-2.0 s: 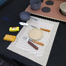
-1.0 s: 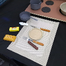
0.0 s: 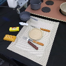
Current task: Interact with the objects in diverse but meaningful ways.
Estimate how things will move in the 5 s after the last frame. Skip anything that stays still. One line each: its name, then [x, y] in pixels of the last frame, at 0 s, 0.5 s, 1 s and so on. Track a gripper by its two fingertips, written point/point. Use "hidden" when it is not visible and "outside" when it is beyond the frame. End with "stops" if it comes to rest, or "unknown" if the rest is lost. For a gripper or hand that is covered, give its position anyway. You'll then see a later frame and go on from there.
gripper: [19, 11]/[25, 6] [15, 19]/[21, 13] [10, 25]/[15, 19] [9, 31]/[15, 24] [10, 35]/[16, 28] [11, 39]/[16, 31] [10, 41]/[14, 33] [10, 42]/[13, 34] [11, 42]/[13, 36] [12, 42]/[13, 37] [15, 40]/[17, 34]

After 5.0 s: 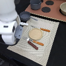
golden toy bread loaf: hidden hidden [31, 21] [37, 19] [43, 20] [45, 21] [45, 22] [44, 25] stops
gripper: [16, 39]/[18, 34] [25, 31]/[26, 25] [35, 22]/[35, 17] [43, 19]/[42, 15] [49, 22]/[47, 17] [50, 23]/[49, 18] [49, 23]/[48, 19] [48, 25]/[47, 21] [50, 26]/[48, 19] [53, 19]/[52, 12] [48, 15]/[47, 9]

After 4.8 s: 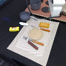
gripper: [51, 17]/[50, 10] [46, 14]/[44, 8] [41, 12]/[40, 6] [38, 13]/[37, 7] [32, 16]/[33, 10] [27, 20]/[29, 13] [25, 22]/[27, 16] [23, 23]/[26, 17] [23, 24]/[27, 18] [23, 24]/[27, 19] [23, 25]/[27, 19]

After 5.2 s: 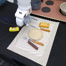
white and blue toy fish: [24, 24] hidden hidden hidden hidden hidden hidden hidden [8, 21] [6, 26] [4, 32]
gripper: [23, 25]/[27, 19] [23, 26]/[27, 20] [23, 27]/[27, 21] [23, 27]/[27, 21] [24, 27]/[26, 23] [24, 26]/[25, 25] [25, 22]/[26, 20] [18, 17]/[19, 16] [9, 22]/[11, 20] [3, 29]/[5, 27] [3, 34]/[5, 32]

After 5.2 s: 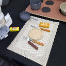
white and blue toy fish: [3, 34] [6, 36] [8, 38] [9, 39] stops
gripper: [4, 36]/[5, 34] [6, 38]/[8, 36] [10, 40]/[11, 38] [7, 42]/[13, 36] [7, 41]/[15, 33] [13, 39]/[21, 32] [19, 38]/[26, 30] [24, 40]/[31, 32] [26, 44]/[35, 37] [26, 45]/[34, 38] [27, 46]/[35, 40]

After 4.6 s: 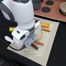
reddish-brown toy sausage: [33, 45] [33, 45] [33, 45] [33, 45] [33, 45] [32, 47] [32, 47] [35, 43] [37, 35] [38, 30] [39, 27]
gripper: [26, 45]/[34, 38] [28, 47]/[36, 40] [28, 47]/[37, 42] [28, 48]/[37, 43] [28, 48]/[35, 44] [30, 47]/[32, 46] [30, 48]/[32, 47] [34, 42]/[36, 41] [36, 33]/[38, 32] [37, 29]/[39, 28] [38, 26]/[40, 25]

